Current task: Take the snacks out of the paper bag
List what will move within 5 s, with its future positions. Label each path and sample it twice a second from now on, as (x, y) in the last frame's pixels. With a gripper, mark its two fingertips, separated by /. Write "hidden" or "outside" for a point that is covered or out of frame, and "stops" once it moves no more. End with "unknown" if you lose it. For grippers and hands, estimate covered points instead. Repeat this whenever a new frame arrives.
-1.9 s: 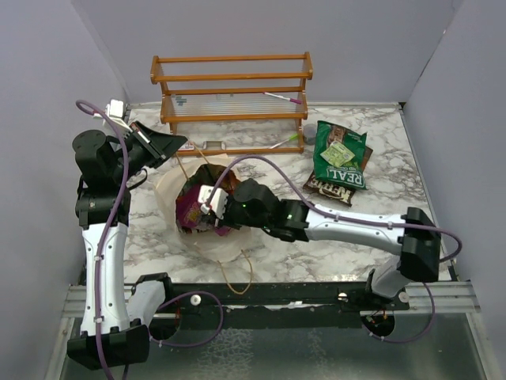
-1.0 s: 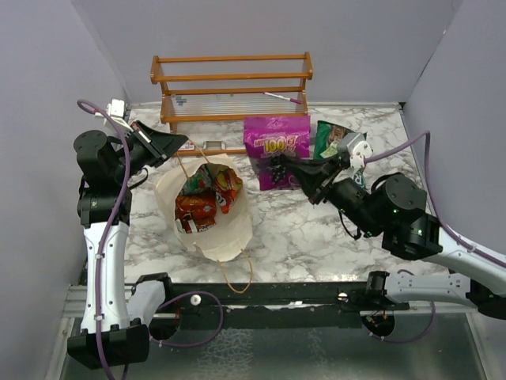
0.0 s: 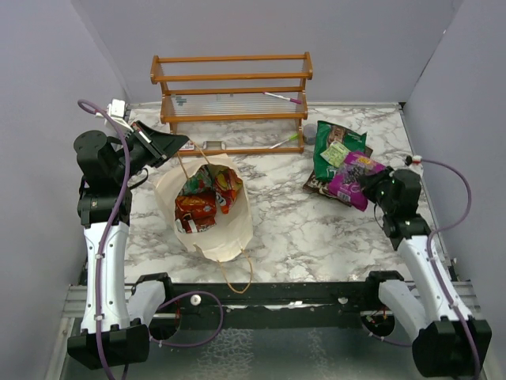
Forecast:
purple snack bag: (355, 180) (367, 190) (378, 200) (385, 203) stops
robot's left gripper: (187, 136)/(187, 136) (188, 136)/(188, 136) (189, 136)/(189, 136) (190, 137)/(190, 137) (189, 149)/(189, 149) (188, 155)/(188, 155) (188, 158)/(188, 158) (190, 161)/(190, 161) stops
robot's right gripper: (359, 177)/(360, 177) (391, 198)/(392, 199) (384, 197)/(391, 215) (378, 189)/(387, 217) (338, 175)/(354, 186) (275, 209)/(289, 199) (230, 259)/(234, 221) (210, 245)/(209, 222) (205, 224)/(204, 210) (205, 232)/(202, 211) (199, 221)/(199, 217)

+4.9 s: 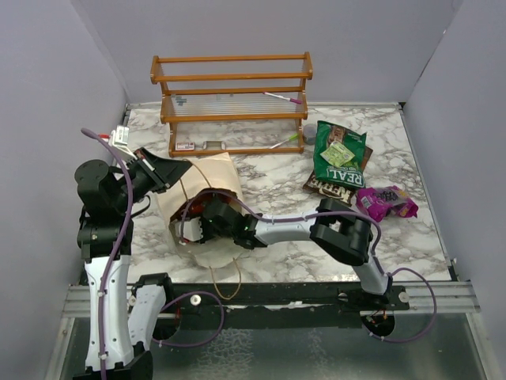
red Doritos bag: (196, 212) (200, 206) (202, 217) (205, 217) (200, 216) (202, 217) (195, 223) (234, 215) (273, 207) (288, 198) (281, 182)
robot's right gripper: (200, 223)/(199, 215) (197, 217)/(197, 216) (213, 236)/(213, 234) (208, 249)/(205, 228) (198, 235)/(197, 218) (198, 227)/(198, 226) (204, 229)/(204, 228) (227, 231)/(227, 230) (282, 207)/(283, 206) (327, 185)/(328, 184) (296, 174)/(297, 174)

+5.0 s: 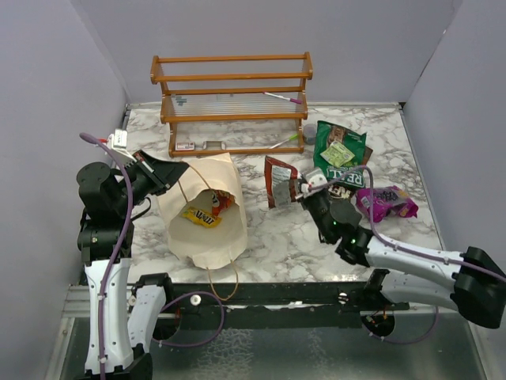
red Doritos bag: (281, 182) (267, 154) (271, 175) (275, 186) stops
yellow M&M's packet: (202, 217) (202, 217) (202, 217) (202, 217) (202, 217) (202, 217) (202, 217) (201, 217) (200, 220) (205, 237) (222, 242)
robot's right gripper: (296, 175)/(297, 174) (279, 151)/(279, 150) (285, 182)/(288, 179) (285, 206)/(303, 187) (277, 218)/(285, 202) (229, 286)/(229, 253) (206, 254)/(205, 243) (206, 234)/(205, 224) (203, 229)/(203, 228) (209, 240)/(209, 239) (236, 246)/(236, 245)

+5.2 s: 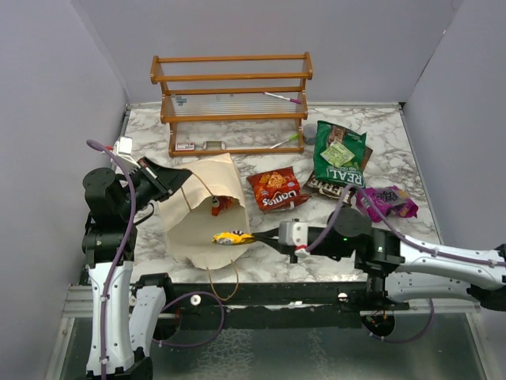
yellow M&M's packet: (233, 237) (264, 181) (284, 148) hidden hidden (296, 191) stops
robot's right gripper: (250, 238)/(250, 237) (281, 175)/(282, 174) (296, 159)/(297, 159) (290, 188)/(291, 187) (284, 195)/(301, 187) (262, 225)/(273, 201) (230, 275)/(230, 235) (221, 252)/(218, 224) (221, 225)/(215, 200) (231, 208)/(224, 185) (224, 192)/(221, 182)

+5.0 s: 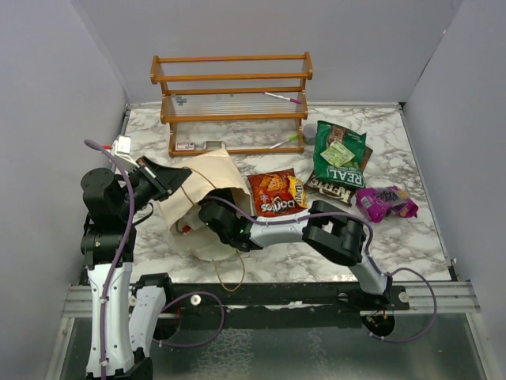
orange Fox's candy bag: hidden hidden (204, 236) (221, 245) (262, 201) (286, 186) (279, 185) stops
robot's right gripper: (224, 193)/(221, 182) (222, 193)/(222, 193) (223, 223)/(223, 222) (240, 234)/(240, 233) (281, 193)/(281, 192) (308, 189)/(309, 189) (296, 184)/(297, 184) (284, 189)/(284, 189) (278, 192)/(291, 185) (277, 217)/(294, 208) (257, 217)/(275, 196)

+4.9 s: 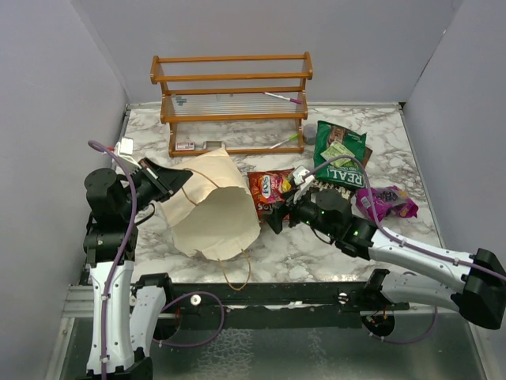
paper bag: (210, 206) (210, 206) (210, 206) (209, 204) (205, 200) (201, 195) (200, 194) (199, 200) stops
robot's left gripper: (192, 171)/(192, 171) (192, 170)/(192, 170) (192, 170)/(192, 170) (191, 172)/(191, 172) (191, 172)/(191, 172) (193, 173)/(193, 173) (196, 179)/(196, 179) (210, 216)/(210, 216) (207, 186)/(207, 186) (208, 200)/(208, 200) (209, 203)/(209, 203)
robot's right gripper: (260, 214)/(279, 196) (245, 236)/(255, 207) (221, 263)/(228, 228) (209, 245)/(214, 215) (192, 217)/(200, 190) (187, 202)/(194, 177) (207, 221)/(207, 194) (209, 239)/(206, 215) (206, 230)/(204, 207) (194, 210)/(189, 191) (191, 197)/(184, 181)

